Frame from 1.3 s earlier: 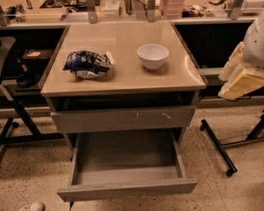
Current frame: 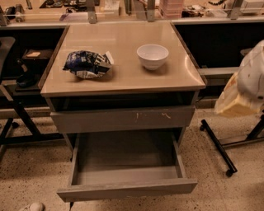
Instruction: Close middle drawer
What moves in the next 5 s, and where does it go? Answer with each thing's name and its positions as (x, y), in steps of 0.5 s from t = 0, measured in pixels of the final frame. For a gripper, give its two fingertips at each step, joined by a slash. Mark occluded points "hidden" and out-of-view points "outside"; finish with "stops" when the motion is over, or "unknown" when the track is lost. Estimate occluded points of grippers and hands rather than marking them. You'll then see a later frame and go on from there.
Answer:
robot gripper: (217, 107)/(218, 112) (205, 148)/(206, 152) (200, 172)/(201, 176) (197, 184)/(198, 188) (190, 196)/(191, 200) (182, 205)/(183, 209) (175, 204)/(177, 207) (170, 202)/(171, 206) (166, 200)/(167, 204) (165, 197)/(165, 200) (165, 197)/(165, 200)

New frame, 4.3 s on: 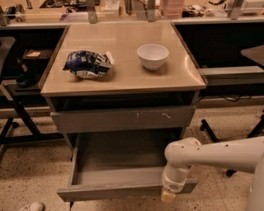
gray wooden drawer: (126, 161) (126, 161) (126, 161) (126, 155) (126, 149) stops
robot gripper: (165, 197)/(165, 200) (165, 197)/(165, 200) (165, 197)/(165, 200) (166, 186)/(168, 208) (166, 179)/(168, 209) (165, 184)/(166, 209) (165, 196)/(165, 202) (162, 189)/(163, 193) (160, 182)/(162, 185) (160, 180)/(161, 184) (161, 177)/(160, 187)

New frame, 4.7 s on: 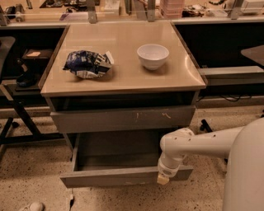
gray wooden drawer: (126, 149) (126, 149) (126, 145) (125, 140) (125, 136) stops
robot gripper: (160, 180)/(161, 183) (161, 175)/(160, 189) (162, 173)/(159, 192) (162, 172)/(159, 192) (162, 171)/(159, 192) (160, 170)/(158, 185) (158, 169)/(158, 177) (156, 167)/(157, 170) (154, 164)/(156, 167) (154, 162)/(155, 167) (155, 161)/(153, 171)

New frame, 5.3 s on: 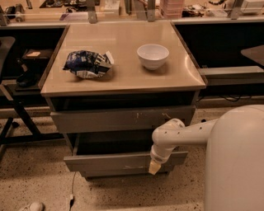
gray wooden drawer: (125, 136) (124, 124) stops
robot gripper: (155, 159)/(152, 173) (157, 149)/(150, 181) (156, 152)/(151, 178) (154, 157)/(152, 171) (153, 162)/(154, 165) (152, 159)/(153, 162) (152, 151)/(152, 154) (152, 151)/(152, 154) (152, 151)/(152, 154) (154, 146)/(147, 167) (155, 144)/(145, 171)

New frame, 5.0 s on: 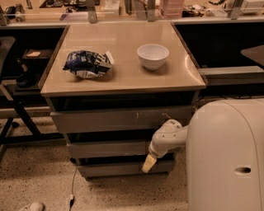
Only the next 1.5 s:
robot gripper: (155, 144)/(145, 171) (155, 144)/(145, 171) (172, 148)/(162, 177) (190, 153)/(178, 183)

